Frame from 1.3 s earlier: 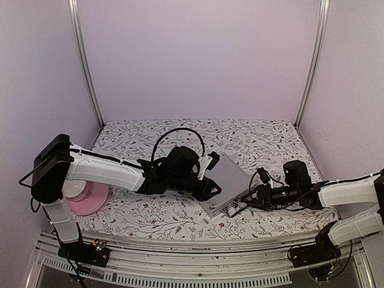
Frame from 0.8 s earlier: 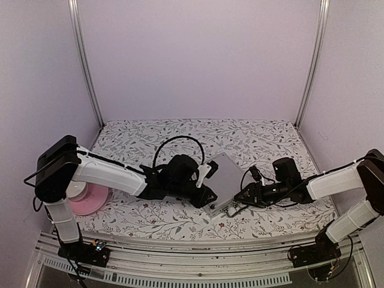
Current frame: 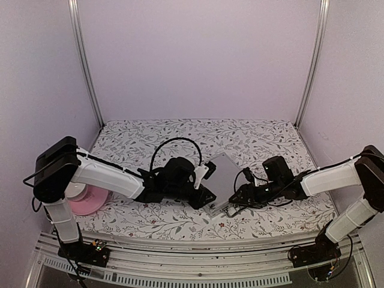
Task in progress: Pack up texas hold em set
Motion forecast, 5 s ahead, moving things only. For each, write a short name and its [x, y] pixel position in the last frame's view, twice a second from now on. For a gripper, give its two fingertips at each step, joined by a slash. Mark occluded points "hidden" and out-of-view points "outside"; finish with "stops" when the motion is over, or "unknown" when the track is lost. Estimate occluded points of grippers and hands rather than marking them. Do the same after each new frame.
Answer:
robot's left gripper: [211, 196]/[215, 199] [210, 196]/[214, 199] [210, 196]/[214, 199] [210, 196]/[213, 199] [210, 196]/[213, 199] [210, 196]/[213, 199] [210, 196]/[213, 199] [209, 196]/[213, 199] [203, 195]/[207, 198] [211, 180]/[215, 182] [211, 185]/[215, 187]
robot's right gripper: [230, 201]/[240, 204] [230, 201]/[241, 203] [234, 205]/[244, 206] [232, 205]/[240, 206] [230, 207]/[237, 208] [229, 204]/[236, 206] [229, 201]/[237, 203] [230, 196]/[236, 199] [235, 195]/[240, 196] [236, 209]/[238, 209] [236, 208]/[238, 208]

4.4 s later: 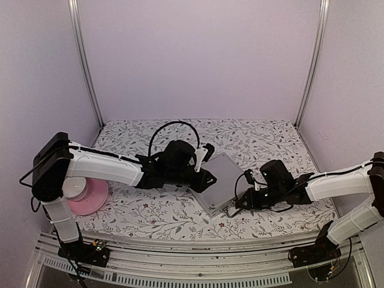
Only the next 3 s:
robot's left gripper: [211, 178]/[215, 180] [211, 185]/[215, 187] [212, 186]/[215, 188] [209, 187]/[214, 189] [197, 168]/[209, 174] [188, 137]/[204, 141] [102, 138]/[116, 133]
robot's right gripper: [236, 205]/[238, 205] [236, 208]/[238, 208] [236, 207]/[237, 207] [233, 206]/[235, 206] [237, 205]/[246, 205] [225, 153]/[240, 153] [269, 146]/[284, 150]

